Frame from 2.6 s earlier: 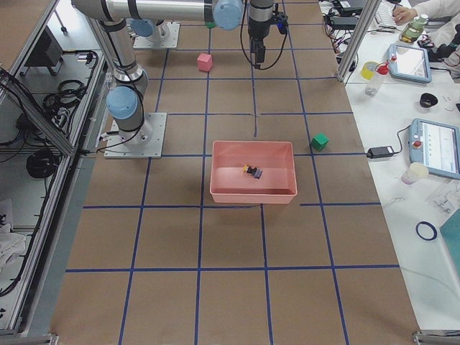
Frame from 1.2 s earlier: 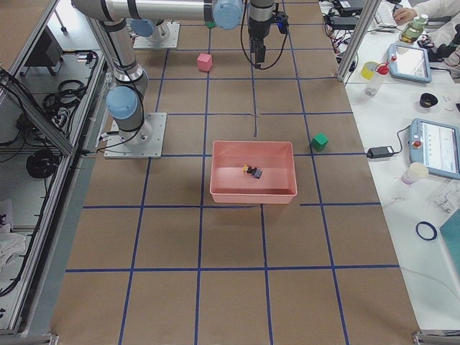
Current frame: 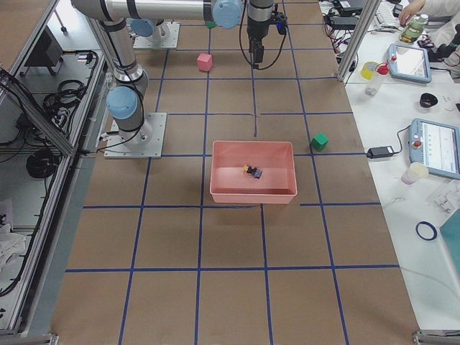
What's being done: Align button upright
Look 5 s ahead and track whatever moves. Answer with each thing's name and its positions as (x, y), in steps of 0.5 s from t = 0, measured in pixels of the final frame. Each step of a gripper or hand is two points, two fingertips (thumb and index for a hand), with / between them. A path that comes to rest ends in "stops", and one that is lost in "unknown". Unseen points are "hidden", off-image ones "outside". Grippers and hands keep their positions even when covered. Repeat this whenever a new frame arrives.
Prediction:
yellow-capped black push button: (253, 171) (253, 171) (253, 171) (253, 171) (253, 171) (253, 171) (253, 171) (253, 170) (254, 169) (254, 168) (261, 150)
robot's right gripper: (252, 53)/(255, 68) (254, 63)/(257, 77) (259, 84)/(261, 99) (258, 109)/(260, 126) (253, 139)/(255, 157) (255, 151)/(254, 169) (258, 158)/(256, 176) (254, 163)/(252, 180) (250, 167)/(248, 179) (251, 168)/(250, 174) (257, 155)/(257, 162)

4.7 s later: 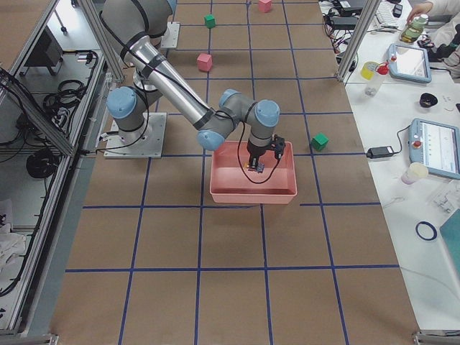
yellow-capped black push button: (254, 167) (265, 140) (276, 112) (279, 92) (274, 78) (270, 73) (267, 73) stops
person's left hand: (410, 17)/(407, 22) (412, 17)/(408, 21) (413, 17)/(409, 21) (417, 18)/(413, 22) (424, 20)/(420, 24) (424, 19)/(420, 23) (420, 16)/(415, 19) stops
robot's right gripper: (252, 164)/(251, 171) (262, 149)/(262, 155) (277, 116)/(278, 121) (275, 87)/(278, 91) (270, 73)/(272, 77) (265, 71)/(267, 75) (262, 71)/(263, 75) (262, 69)/(264, 75) (265, 56)/(268, 67) (266, 48)/(271, 59) (256, 42)/(263, 54)

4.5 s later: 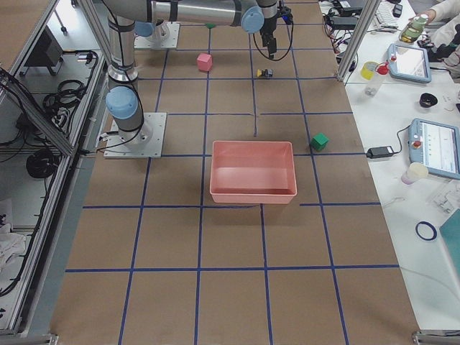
person's left hand: (420, 15)/(415, 18) (417, 14)/(412, 18) (414, 14)/(409, 17) (411, 13)/(406, 17) (409, 12)/(404, 16) (408, 11)/(404, 16) (409, 11)/(404, 15) (409, 10)/(405, 15) (417, 14)/(413, 19) (427, 19)/(424, 24) (428, 21)/(424, 26)
robot's left gripper: outside outside outside outside outside/(251, 2) outside/(253, 3) (251, 2)/(255, 11) (254, 18)/(257, 27) (253, 33)/(255, 43) (254, 48)/(255, 58) (254, 56)/(255, 67)
robot's right gripper: (265, 48)/(271, 59) (255, 41)/(262, 53) (250, 38)/(256, 50) (251, 49)/(255, 62) (249, 49)/(249, 63) (249, 47)/(248, 62) (249, 45)/(249, 60) (241, 46)/(241, 60) (242, 42)/(242, 56) stops

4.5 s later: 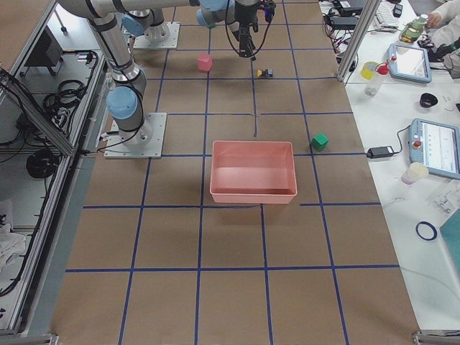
yellow-capped black push button: (264, 73) (264, 73) (264, 73) (264, 73) (264, 73) (265, 73) (265, 72) (266, 69) (268, 65) (265, 64) (259, 66)
robot's left gripper: (254, 49)/(255, 59) (254, 57)/(255, 68) (256, 63)/(258, 72) (257, 67)/(259, 75) (258, 69)/(260, 77) (259, 70)/(260, 77) (260, 72)/(261, 76) (261, 69)/(262, 74) (265, 61)/(266, 66) (257, 60)/(259, 63) (250, 61)/(255, 63)

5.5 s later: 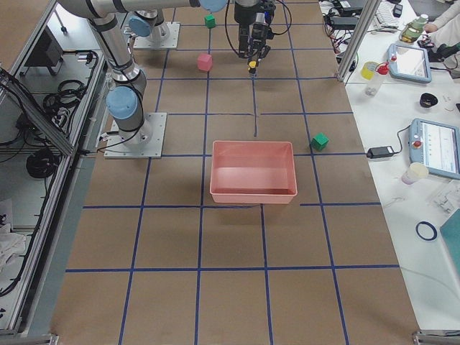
robot's left gripper: (249, 65)/(256, 66) (252, 65)/(258, 66) (250, 67)/(257, 69) (250, 68)/(257, 69) (248, 66)/(258, 68) (249, 57)/(264, 59) (251, 39)/(262, 44) (246, 15)/(249, 23) outside/(246, 3) outside outside

